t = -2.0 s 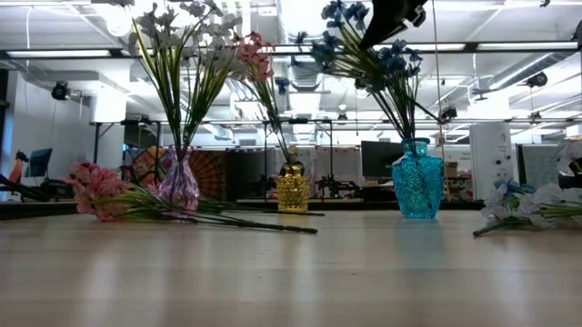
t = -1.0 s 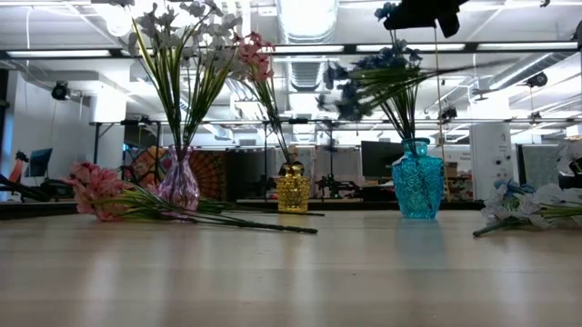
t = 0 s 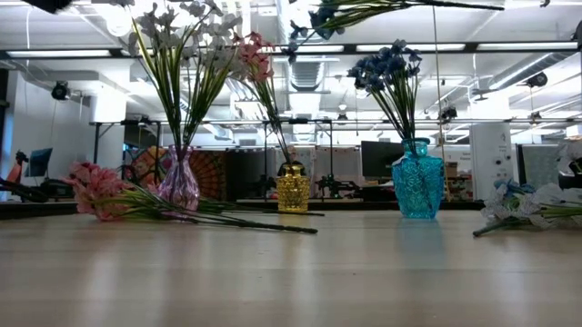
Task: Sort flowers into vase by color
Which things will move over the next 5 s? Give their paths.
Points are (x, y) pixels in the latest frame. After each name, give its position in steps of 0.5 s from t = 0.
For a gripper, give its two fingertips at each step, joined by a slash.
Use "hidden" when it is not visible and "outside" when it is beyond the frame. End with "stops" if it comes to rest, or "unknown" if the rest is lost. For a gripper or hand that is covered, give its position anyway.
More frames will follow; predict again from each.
blue flower bunch: (368, 11) (329, 14) hidden hidden hidden hidden (473, 2) (435, 9) (427, 11) stops
robot's right gripper: outside outside outside outside outside outside outside outside/(432, 3) (423, 7)/(414, 26) (417, 22)/(416, 23) outside

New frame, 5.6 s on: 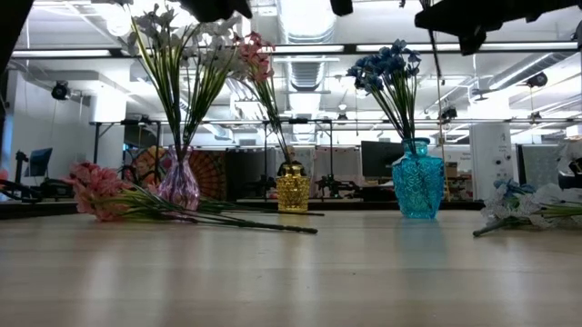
blue flower bunch: (429, 14) (429, 18) (428, 22) (419, 33) (415, 43) (416, 52) (418, 77) (418, 92) stops
robot's right gripper: (413, 20)/(413, 21) (419, 48)/(419, 49) (419, 68)/(419, 68) (406, 79)/(407, 79) (404, 91)/(405, 91) (402, 94)/(405, 95) (401, 103)/(409, 106) (397, 103)/(409, 107) (397, 102)/(414, 106) (402, 94)/(419, 100) (414, 80)/(432, 90)

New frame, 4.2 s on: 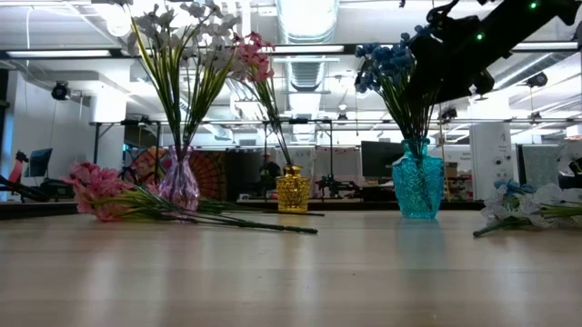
robot's left gripper: outside outside outside outside (157, 2)/outside outside outside outside outside outside outside
robot's right gripper: (400, 100)/(418, 105) (408, 91)/(426, 98) (421, 68)/(439, 79) (439, 44)/(456, 61) (467, 18)/(485, 37) outside outside outside/(277, 25) (216, 140)/(238, 142) (198, 193)/(221, 190) (189, 219)/(210, 214)

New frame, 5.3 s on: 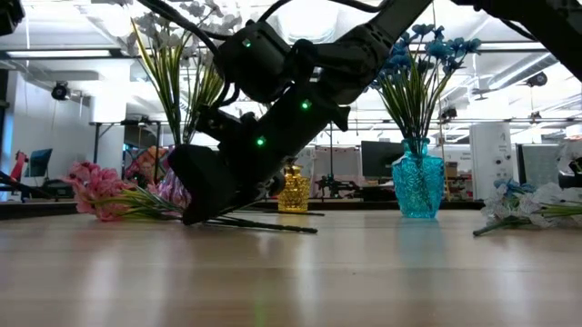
pink flower bunch: (159, 203) (178, 183) (205, 159) (310, 21) (431, 8) (394, 5) (363, 3) (346, 3) (314, 11) (311, 14) (309, 15)
robot's right gripper: (193, 223)/(206, 220) (214, 219)/(214, 219) (298, 139)/(298, 140) (345, 8)/(345, 8) outside outside outside outside outside outside outside

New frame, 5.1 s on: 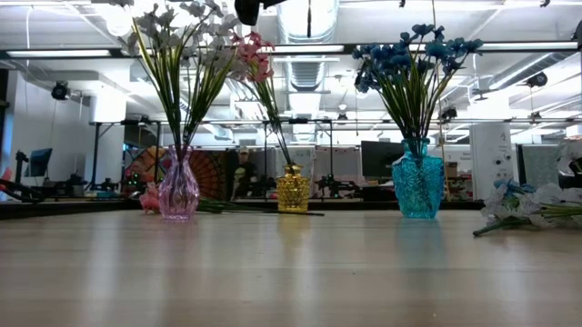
pink flower bunch: (309, 15) (314, 14) (316, 18) (303, 27) (298, 31) (297, 44) (299, 56) (297, 64) (296, 68) (297, 70) (296, 75)
robot's left gripper: outside outside (290, 4)/outside outside outside outside outside outside outside outside outside
robot's right gripper: outside outside outside (289, 7)/(290, 7) (290, 38)/(290, 38) (292, 67)/(293, 67) (291, 83)/(291, 83) (288, 87)/(288, 87) (289, 90)/(289, 90) (289, 92)/(289, 92) (290, 97)/(291, 98)

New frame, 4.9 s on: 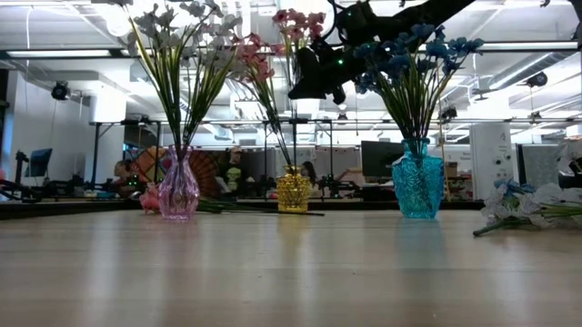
pink flower bunch: (297, 73) (289, 85) (281, 97) (277, 102) stops
white flower bunch: (541, 202) (541, 202) (541, 202) (541, 202) (541, 202) (541, 202) (541, 202) (541, 202) (540, 203) (540, 203) (532, 194)
robot's right gripper: (290, 96)/(290, 96) (289, 96)/(296, 101) (297, 89)/(308, 97) (323, 41)/(332, 50) outside outside outside outside outside outside outside

